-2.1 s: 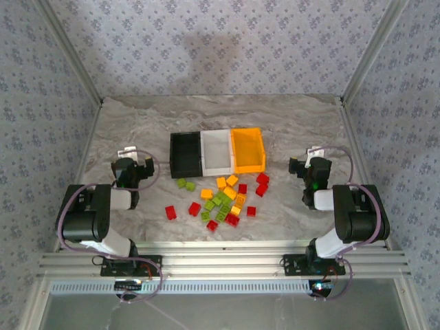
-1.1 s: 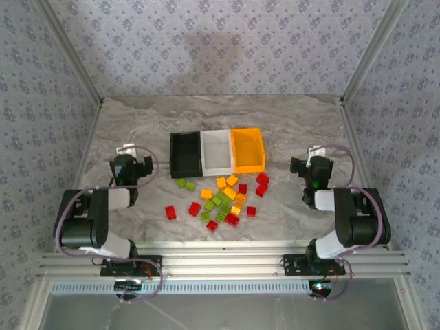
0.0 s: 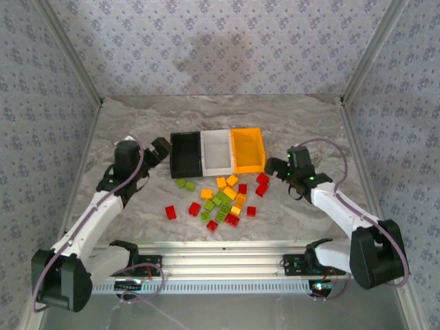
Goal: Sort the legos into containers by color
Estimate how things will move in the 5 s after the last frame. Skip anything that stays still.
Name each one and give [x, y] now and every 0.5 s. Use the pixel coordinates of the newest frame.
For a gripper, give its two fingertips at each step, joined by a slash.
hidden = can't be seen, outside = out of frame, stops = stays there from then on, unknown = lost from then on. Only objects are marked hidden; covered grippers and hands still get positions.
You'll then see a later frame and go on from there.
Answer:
red lego brick: [261, 190] [261, 190] hidden hidden [240, 153] stops
robot's left gripper: [150, 157]/[165, 143] [158, 174]/[176, 161] [157, 174]/[175, 161] [155, 182]/[174, 169] [152, 186]/[172, 173] [151, 188]/[171, 175] [151, 188]/[171, 176] [151, 191]/[169, 180] [162, 210]/[177, 206] [166, 213]/[174, 211] [208, 159]/[215, 158]
robot's right gripper: [271, 165]/[292, 173] [257, 183]/[275, 190] [260, 187]/[268, 190] [246, 159]/[255, 161] [236, 146]/[250, 148] [254, 140]/[271, 145] [246, 146]/[263, 154] [248, 146]/[266, 153] [250, 154]/[270, 160] [256, 152]/[275, 159] [266, 164]/[286, 173]

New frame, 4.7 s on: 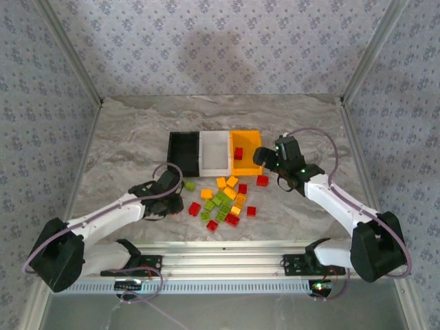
red lego brick: [173, 210] hidden [249, 155] [248, 155] [246, 155] [245, 155] [245, 155] hidden hidden hidden hidden
long yellow lego brick: [230, 192] [230, 192] [230, 192] [230, 192] [230, 192] [232, 192] [238, 194] stops
robot's left gripper: [171, 206]/[178, 205] [226, 143]/[233, 143] [240, 140]/[253, 140] [218, 148]/[242, 149] [180, 185]/[203, 185] [175, 183]/[199, 182] [173, 183]/[198, 181] [170, 183]/[194, 181] [164, 184]/[188, 181] [160, 190]/[184, 187] [162, 193]/[184, 190]
robot's right gripper: [259, 154]/[278, 161] [270, 168]/[289, 177] [273, 170]/[293, 180] [249, 187]/[269, 188] [235, 195]/[254, 192] [238, 195]/[253, 193] [249, 193]/[267, 193] [255, 198]/[269, 200] [255, 191]/[263, 192] [217, 155]/[226, 155] [208, 146]/[225, 146]

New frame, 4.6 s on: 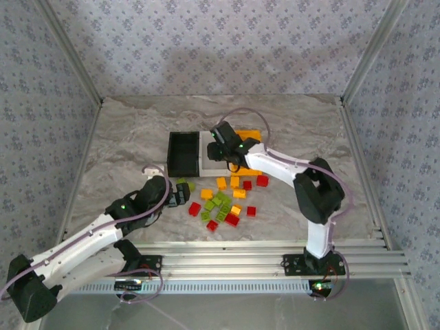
green lego brick: [190, 186] hidden hidden hidden hidden hidden [187, 162] hidden [188, 161] stops
robot's left gripper: [160, 190]/[184, 187] [166, 194]/[186, 192] [179, 185]/[195, 186] [184, 182]/[196, 184] [186, 185]/[193, 186] [180, 153]/[187, 153] [177, 144]/[196, 142] [171, 176]/[195, 175] [164, 185]/[187, 182] [162, 188]/[185, 184] [161, 190]/[184, 186]
robot's right gripper: [213, 151]/[222, 150] [210, 146]/[227, 146] [223, 153]/[241, 154] [230, 151]/[248, 153] [232, 149]/[250, 152] [237, 157]/[256, 159] [243, 171]/[263, 174] [233, 193]/[254, 193] [234, 192]/[250, 193] [236, 190]/[248, 190] [213, 152]/[224, 152]

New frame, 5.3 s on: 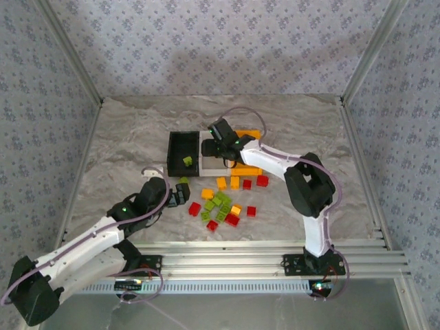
red lego brick: [195, 209] [195, 209] hidden hidden hidden hidden hidden hidden [252, 151] stops
robot's left gripper: [161, 190]/[184, 186] [177, 198]/[196, 199] [184, 207]/[198, 210] [188, 208]/[195, 210] [220, 162]/[227, 164] [246, 141]/[252, 142] [241, 138]/[258, 142] [207, 157]/[231, 164] [170, 188]/[194, 189] [167, 189]/[191, 189] [165, 189]/[189, 189]
robot's right gripper: [206, 148]/[221, 149] [211, 146]/[230, 147] [225, 153]/[244, 154] [229, 152]/[248, 154] [254, 169]/[273, 174] [269, 178]/[288, 185] [270, 179]/[291, 186] [261, 183]/[281, 188] [245, 202]/[265, 202] [249, 209]/[261, 209] [246, 176]/[254, 176]

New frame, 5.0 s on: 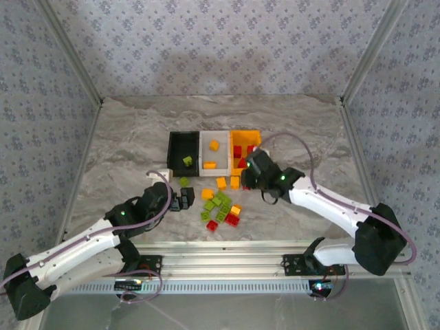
yellow lego brick: [236, 210] [236, 210] [236, 210] [238, 209] [240, 208] [242, 207] hidden [236, 208] [244, 215] [244, 215] hidden
robot's left gripper: [165, 189]/[189, 189] [163, 191]/[187, 191] [162, 191]/[186, 190] [159, 193]/[184, 191] [159, 194]/[183, 191] [158, 195]/[182, 192] stops
robot's right gripper: [246, 177]/[254, 177] [244, 145]/[255, 147] [232, 159]/[251, 160] [235, 207]/[254, 203] [243, 203]/[261, 202] [238, 202]/[254, 201] [244, 203]/[254, 203] [228, 178]/[238, 177] [219, 173]/[237, 171] [238, 211]/[256, 208] [241, 213]/[249, 211]

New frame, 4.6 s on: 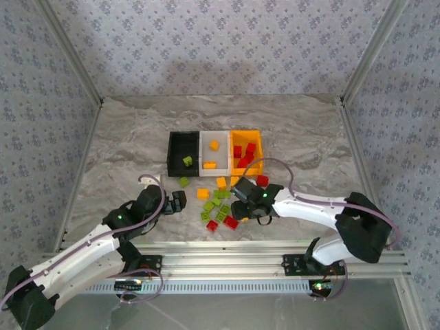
yellow lego brick: [244, 215] hidden hidden hidden [210, 152] [210, 152] [210, 152] hidden hidden [214, 150] [214, 150]
yellow lego brick: [203, 194] [203, 194] [203, 194] hidden hidden hidden hidden hidden [216, 158] stops
robot's left gripper: [157, 197]/[181, 194] [157, 198]/[180, 194] [157, 197]/[181, 194] [163, 198]/[186, 197] [190, 191]/[207, 194] [198, 188]/[208, 190] [195, 185]/[203, 187] [202, 149]/[214, 149] [198, 142]/[222, 142] [182, 177]/[204, 177] [173, 183]/[195, 181]
robot's right gripper: [238, 212]/[254, 209] [240, 211]/[247, 210] [213, 155]/[221, 154] [207, 147]/[225, 145] [224, 154]/[244, 154] [232, 155]/[253, 155] [237, 160]/[257, 160] [243, 165]/[264, 166] [248, 184]/[269, 185] [258, 179]/[276, 183] [258, 179]/[272, 182]

